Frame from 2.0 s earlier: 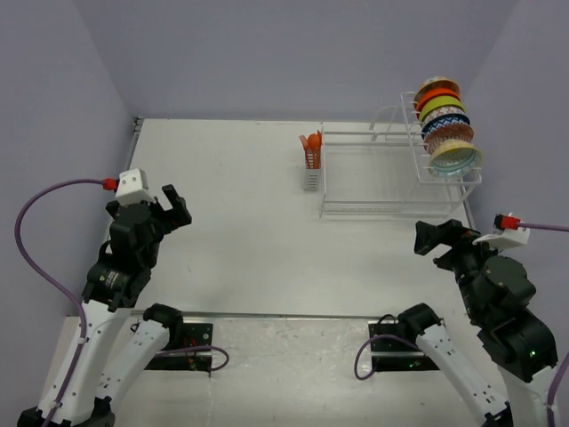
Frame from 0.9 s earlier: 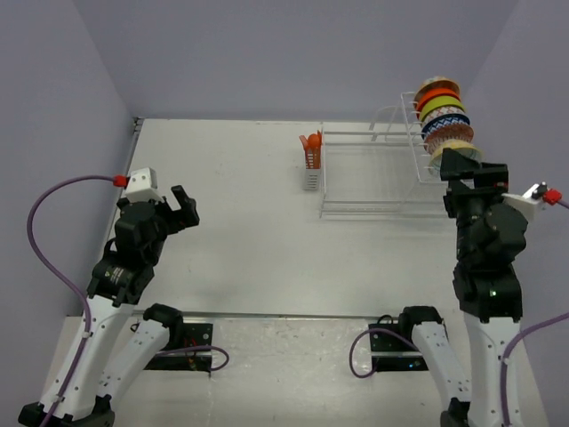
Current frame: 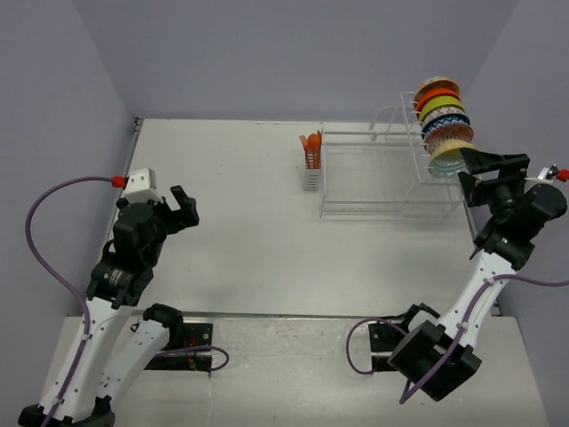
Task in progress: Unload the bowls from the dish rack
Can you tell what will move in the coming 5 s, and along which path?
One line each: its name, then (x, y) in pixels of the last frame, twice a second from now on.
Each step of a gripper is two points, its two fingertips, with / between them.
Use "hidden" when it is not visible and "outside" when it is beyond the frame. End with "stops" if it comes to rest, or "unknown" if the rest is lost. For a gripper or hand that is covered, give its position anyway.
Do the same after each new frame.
yellow bowl with teal pattern inside: (455, 159) (455, 159) (455, 159) (455, 159) (455, 157) (456, 156) (458, 152) (456, 139) (389, 128) (276, 169) (266, 205)
robot's left gripper: (159, 207)/(193, 200) (160, 207)/(195, 200) (150, 212)/(185, 202) (151, 213)/(186, 203) (151, 213)/(186, 203) (152, 213)/(187, 203) (152, 213)/(187, 203) (153, 212)/(188, 203) (140, 214)/(175, 201) (128, 222)/(161, 203) (109, 231)/(140, 206)
robot's right gripper: (463, 149)/(461, 172) (470, 143)/(467, 164) (467, 132)/(465, 153) (467, 138)/(466, 149) (465, 142)/(465, 146) (462, 150)/(462, 151) (465, 147)/(465, 148) (467, 140)/(467, 140) (393, 125)/(393, 125) (262, 179)/(262, 179) (258, 233)/(259, 232)

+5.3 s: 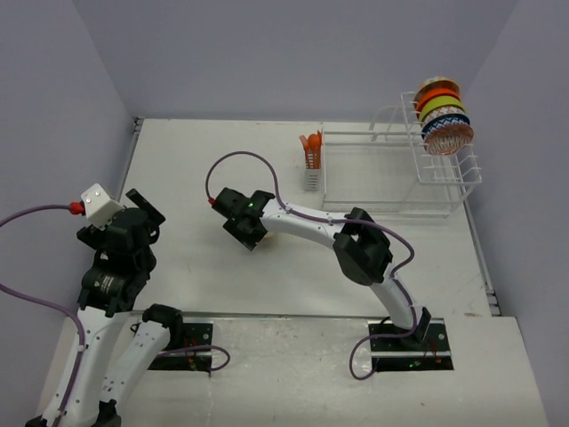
robot's left gripper: (113, 230)/(144, 205) (143, 213)/(177, 199) (166, 210)/(200, 203) stops
robot's right gripper: (255, 242)/(267, 228) (273, 189)/(298, 177) (439, 126)/(450, 151) (446, 124)/(446, 145) (446, 123)/(444, 138) (441, 113)/(439, 126) (441, 122)/(441, 126) (446, 126)/(446, 127) (448, 130)/(448, 130) (450, 128)/(450, 128) (452, 126)/(452, 126)

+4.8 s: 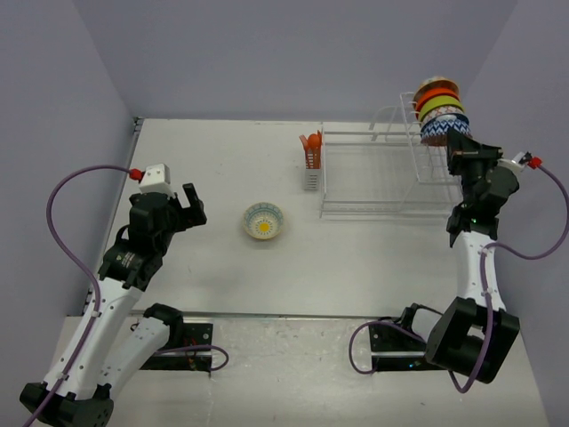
blue zigzag bowl with red inside: (445, 130) (444, 125) (327, 157) (304, 193) (296, 201) (274, 204) (268, 208) (258, 207) (231, 193) (210, 210) (210, 210)
robot's left gripper: (167, 209)/(201, 203) (167, 209)/(201, 203) (197, 129)/(234, 126) (255, 174)/(288, 179) (281, 202)/(282, 202) (255, 202)/(255, 202) (251, 207)/(251, 207) (250, 213)/(250, 213) (215, 199)/(216, 199) (197, 221)/(197, 220) (168, 210)/(192, 191)
robot's right gripper: (451, 129)/(451, 129) (447, 123)/(447, 124) (326, 164)/(326, 164) (291, 227)/(291, 227) (283, 222)/(283, 222) (287, 237)/(308, 205) (330, 227)/(361, 204) (376, 218)/(406, 202) (376, 214)/(407, 201) (356, 212)/(390, 201) (402, 144)/(434, 156)

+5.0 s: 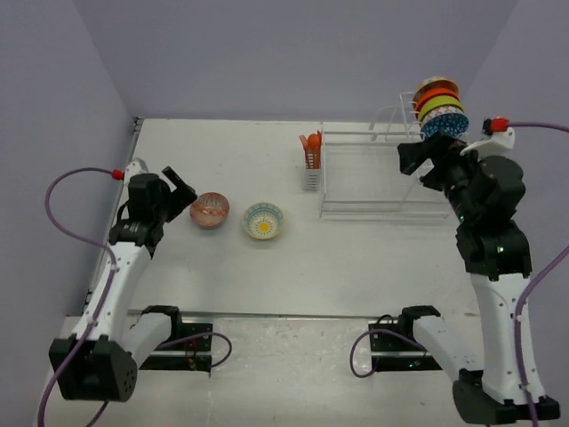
red-and-white bowl with blue inside: (444, 125) (444, 125) (444, 125) (444, 125) (444, 125) (443, 124) (443, 118) (429, 113) (361, 133) (290, 193) (275, 205)
robot's left gripper: (168, 210)/(192, 190) (155, 206)/(187, 197) (162, 208)/(194, 201) (164, 208)/(196, 202) (162, 208)/(195, 202) (162, 208)/(195, 202) (162, 208)/(195, 202) (163, 208)/(195, 202) (160, 186)/(195, 180) (195, 152)/(229, 151) (237, 205)/(264, 209)
robot's right gripper: (403, 144)/(434, 156) (434, 124)/(441, 148) (440, 121)/(438, 137) (444, 110)/(442, 123) (442, 108)/(442, 111) (444, 110)/(444, 112) (446, 111)/(445, 112) (440, 107)/(440, 108) (368, 134)/(369, 134) (282, 218)/(282, 218) (266, 236)/(266, 235)

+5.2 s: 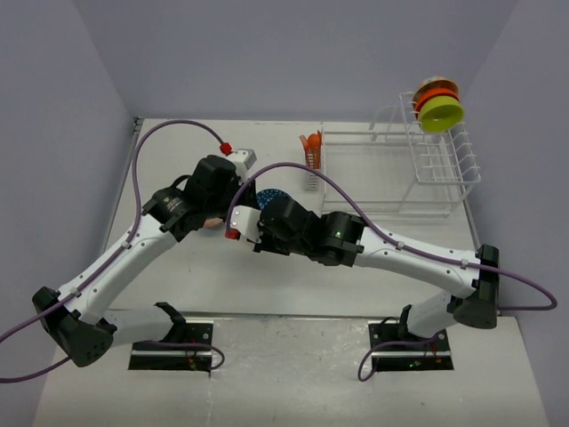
red-and-white bowl with blue inside: (271, 207) (255, 201) (211, 187) (210, 206) stops
robot's left gripper: (254, 214)/(261, 216) (236, 203)/(237, 203) (195, 196)/(196, 196) (193, 214)/(194, 214) (192, 213)/(195, 211) (177, 212)/(202, 195) (149, 197)/(181, 186) (164, 210)/(196, 203) (166, 209)/(198, 203) stops
robot's right gripper: (266, 233)/(266, 233) (256, 241)/(268, 205) (297, 237)/(323, 208) (316, 247)/(341, 220) (313, 254)/(336, 227) (308, 239)/(335, 219) (414, 122)/(431, 141) (430, 112)/(433, 134) (439, 110)/(438, 126) (441, 107)/(440, 117) (442, 103)/(441, 111)

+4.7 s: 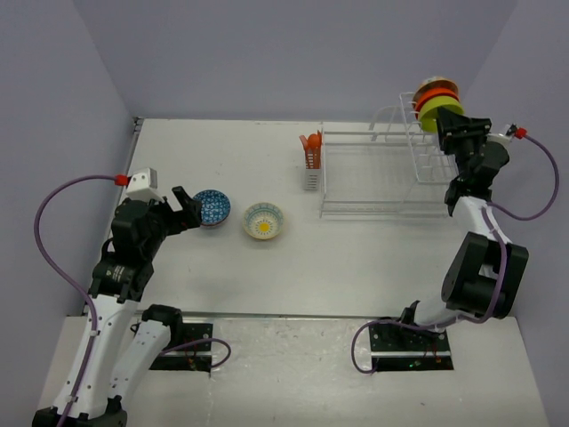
lime green bowl: (441, 114) (441, 114) (441, 114) (440, 111) (440, 108) (439, 102) (396, 123) (298, 194) (281, 232) (277, 230) (256, 252)
robot's left gripper: (168, 209)/(200, 203) (169, 209)/(201, 203) (170, 209)/(202, 203) (170, 209)/(202, 203) (170, 209)/(202, 204) (171, 210)/(203, 204) (170, 208)/(203, 202) (221, 170)/(254, 173) (243, 220)/(271, 225) (260, 224)/(261, 224) (235, 251)/(235, 251)
robot's right gripper: (440, 109)/(439, 117) (441, 102)/(440, 109) (443, 99)/(442, 102) (441, 100)/(441, 100) (443, 105)/(442, 105) (448, 103)/(448, 104) (391, 104)/(392, 104) (279, 236)/(279, 236) (277, 255)/(278, 255) (270, 249)/(270, 248) (269, 260)/(284, 225)

